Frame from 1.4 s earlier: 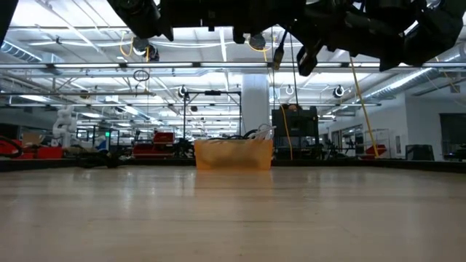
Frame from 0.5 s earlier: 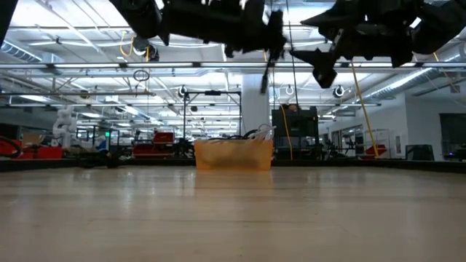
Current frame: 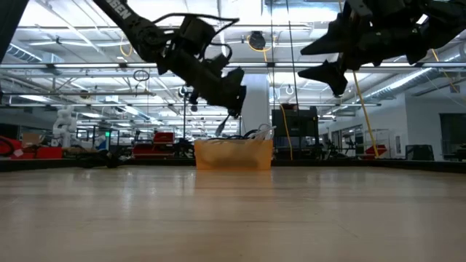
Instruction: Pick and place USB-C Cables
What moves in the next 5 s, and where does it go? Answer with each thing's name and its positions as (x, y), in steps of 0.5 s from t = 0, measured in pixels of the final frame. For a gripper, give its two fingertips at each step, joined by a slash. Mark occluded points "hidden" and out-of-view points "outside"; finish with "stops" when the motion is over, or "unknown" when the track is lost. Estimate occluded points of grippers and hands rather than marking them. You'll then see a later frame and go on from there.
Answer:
black coiled cable: (234, 98) (229, 113) (223, 128) (232, 138) (242, 143) stops
black coiled cable: (98, 159) (98, 159) (98, 159) (98, 159) (98, 159) (98, 159) (98, 159) (100, 156) (124, 140) (197, 84) (238, 24)
orange plastic bin: (233, 154) (233, 154) (233, 154) (238, 155) (244, 155) stops
white coiled cable: (260, 138) (260, 138) (260, 138) (267, 137) (275, 136) stops
robot's left gripper: (239, 106)/(241, 106) (229, 117)/(231, 116) (213, 135)/(221, 134) (204, 122)/(211, 120) (137, 128)/(144, 131) (92, 149)/(98, 154) (84, 167)/(90, 171) (88, 171)/(89, 171) (112, 154)/(113, 154) (204, 94)/(205, 94) (241, 26)/(242, 25)
robot's right gripper: (302, 52)/(300, 73) (302, 54)/(300, 74) (302, 56)/(301, 76) (304, 61)/(302, 80) (304, 61)/(302, 80) (306, 65)/(304, 84) (306, 65)/(304, 84) (306, 64)/(304, 84) (305, 65)/(304, 84) (296, 49)/(294, 70) outside/(281, 26)

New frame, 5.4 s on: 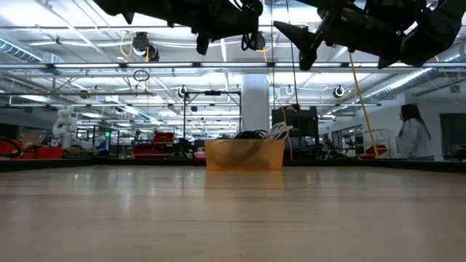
black coiled cable: (250, 20) (252, 20) (252, 17) (252, 16) (247, 22) (252, 58) (254, 93) (248, 114) (242, 130) (239, 134) (236, 139)
robot's left gripper: (255, 28)/(256, 26) (256, 29)/(257, 27) (258, 21)/(258, 20) (259, 16)/(259, 15) (257, 24)/(259, 19) (226, 48)/(232, 39) (220, 50)/(227, 41) (218, 53)/(225, 45) (213, 61)/(221, 53) (184, 48)/(190, 41) (160, 45)/(166, 37)
robot's right gripper: outside/(274, 23) outside/(274, 23) outside/(259, 14) outside/(242, 20) (243, 16)/(243, 17) (252, 50)/(252, 51) (255, 104)/(255, 104) (251, 112)/(254, 113) (255, 95)/(261, 100) (273, 78)/(277, 84) (300, 81)/(303, 89)

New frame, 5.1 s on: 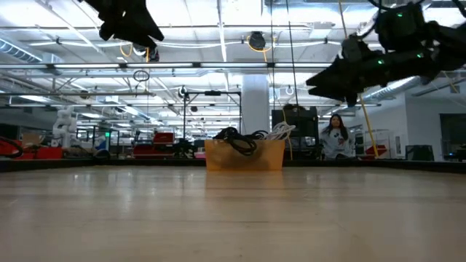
robot's left gripper: (157, 47)/(163, 40) (129, 87)/(138, 81) (121, 115)/(129, 108) (118, 130)/(124, 120) (119, 130)/(122, 122) (119, 129)/(122, 123) (122, 98)/(125, 86) (122, 84)/(124, 69) (121, 73)/(122, 57) (117, 65)/(118, 48) (117, 65)/(118, 48)
robot's right gripper: (306, 82)/(309, 90) (322, 93)/(324, 103) (324, 102)/(326, 110) (325, 109)/(328, 116) (325, 109)/(328, 116) (325, 109)/(328, 116) (325, 109)/(328, 116) (330, 72)/(331, 81) (344, 39)/(343, 50) (358, 22)/(356, 34) (367, 15)/(366, 28)

